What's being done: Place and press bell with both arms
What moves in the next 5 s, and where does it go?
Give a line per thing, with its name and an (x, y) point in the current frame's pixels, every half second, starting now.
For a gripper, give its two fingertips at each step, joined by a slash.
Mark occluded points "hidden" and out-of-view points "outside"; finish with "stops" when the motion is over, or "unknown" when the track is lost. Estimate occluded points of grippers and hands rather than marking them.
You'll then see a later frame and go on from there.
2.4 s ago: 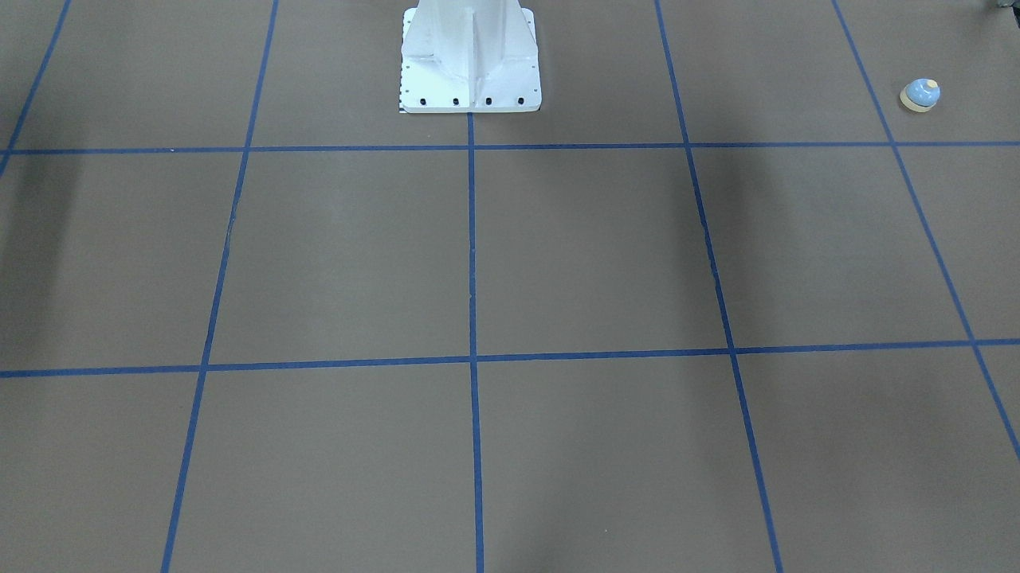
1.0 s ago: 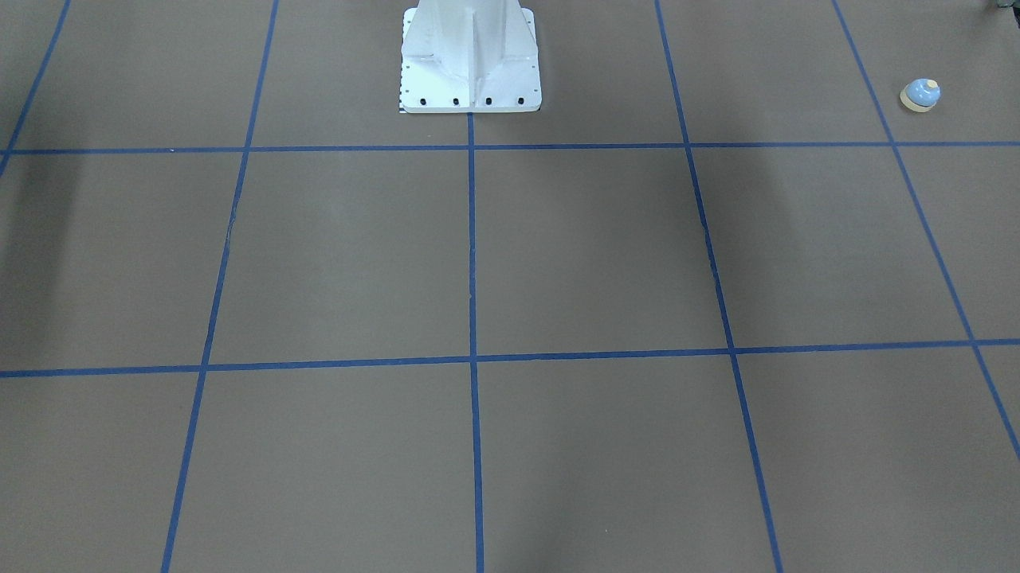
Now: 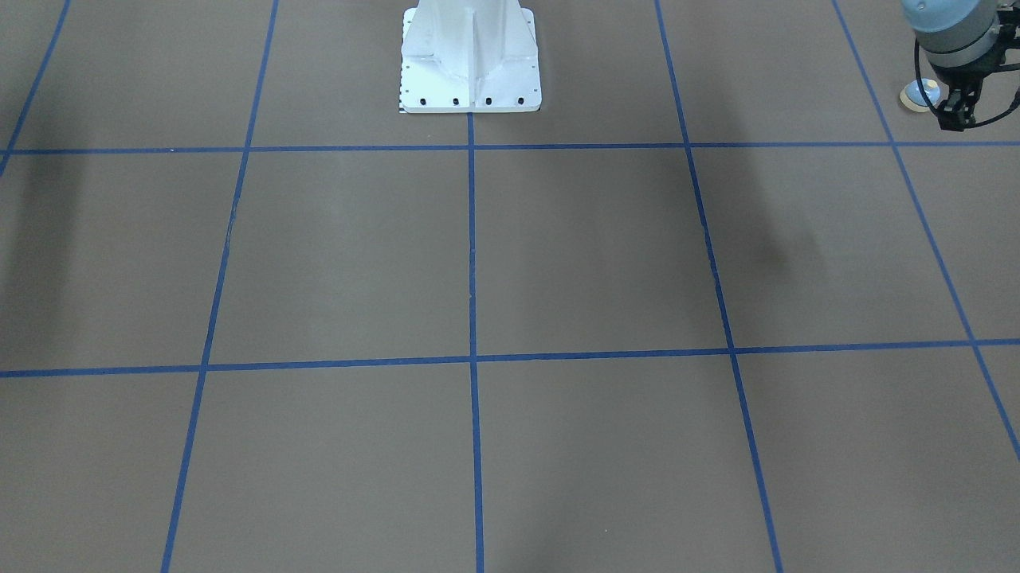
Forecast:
small blue bell: (920, 96) hidden hidden (920, 96) (920, 96) (924, 94) (930, 95) (946, 82) (964, 66) (981, 50) (982, 45)
robot's left gripper: (999, 66)/(970, 122) (952, 57)/(954, 107) (914, 54)/(934, 94) (899, 63)/(923, 98) (901, 65)/(925, 100) (911, 73)/(934, 109) (923, 77)/(946, 112) (920, 77)/(940, 112) (928, 75)/(941, 101) (976, 39)/(990, 66) (992, 5)/(998, 38)

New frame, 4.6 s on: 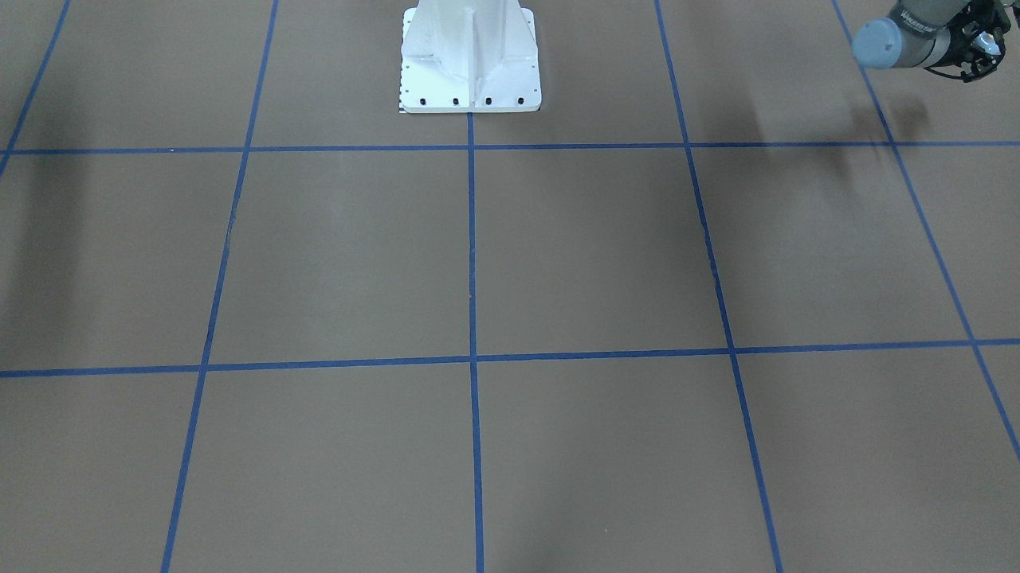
small blue bell: (985, 46) (981, 45) (982, 74) (994, 162) (850, 232) (695, 301) (600, 306) (505, 309) (472, 314) (459, 318) (450, 322)
robot's left gripper: (984, 30)/(996, 58) (992, 3)/(996, 38) (977, 63)/(973, 101) (1011, 146)/(995, 191) (914, 241)/(882, 278) (721, 312)/(678, 325) (582, 334)/(537, 328) (515, 335)/(473, 326) (476, 329)/(436, 321) (462, 337)/(422, 329) (468, 341)/(428, 334)

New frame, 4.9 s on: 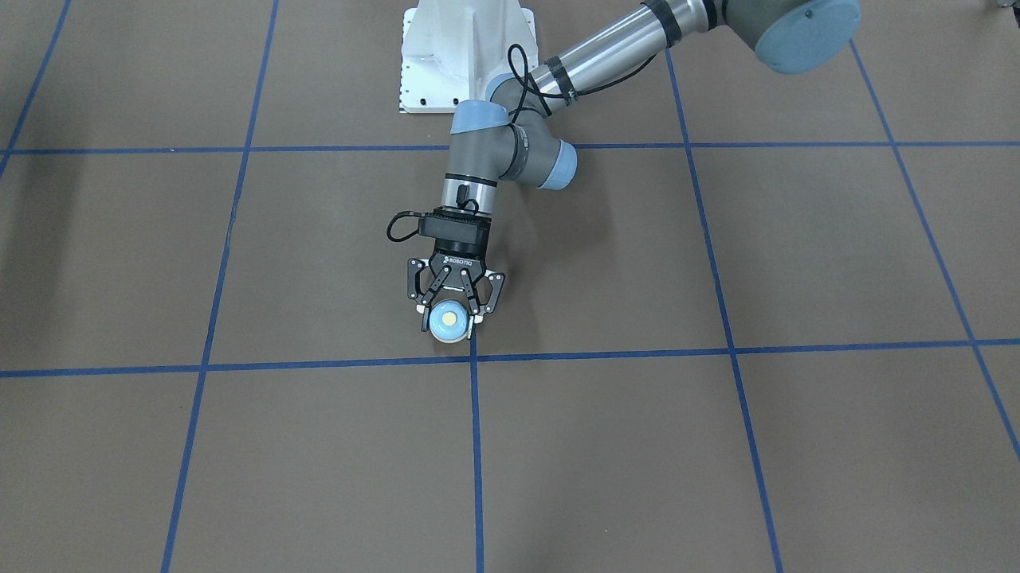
robot's left gripper: (466, 340)/(427, 333) (470, 342)/(431, 335) (475, 339)/(425, 330) (462, 331)/(403, 319) (487, 377)/(419, 361) (624, 442)/(554, 424) (825, 450)/(754, 427) (935, 414)/(864, 392) (1005, 370)/(933, 346) (1018, 359)/(948, 334) (1018, 358)/(947, 334)
robot's right gripper: outside outside outside outside outside outside outside (206, 266)/(128, 269) (392, 277)/(320, 268) (455, 290)/(403, 283) (446, 297)/(444, 297)

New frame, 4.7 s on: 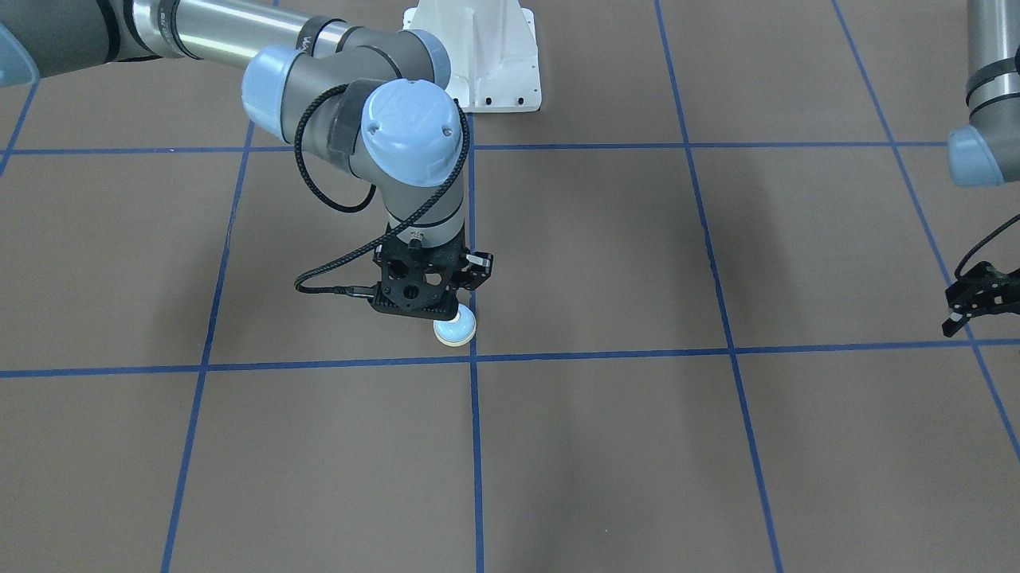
robot's left gripper: (1018, 358)/(948, 334) (1018, 358)/(946, 334) (1017, 358)/(945, 334) (1017, 358)/(946, 334) (1018, 358)/(947, 333) (1018, 357)/(946, 333) (1018, 357)/(947, 333) (1018, 354)/(948, 331) outside/(967, 318) outside outside
robot's right gripper: (455, 293)/(423, 289) (446, 303)/(446, 303) (449, 307)/(449, 307) (452, 312)/(452, 312) (452, 315)/(452, 315) (452, 315)/(452, 315) (455, 314)/(455, 314) (455, 310)/(454, 310) (367, 288)/(330, 288) (176, 259)/(97, 272) outside

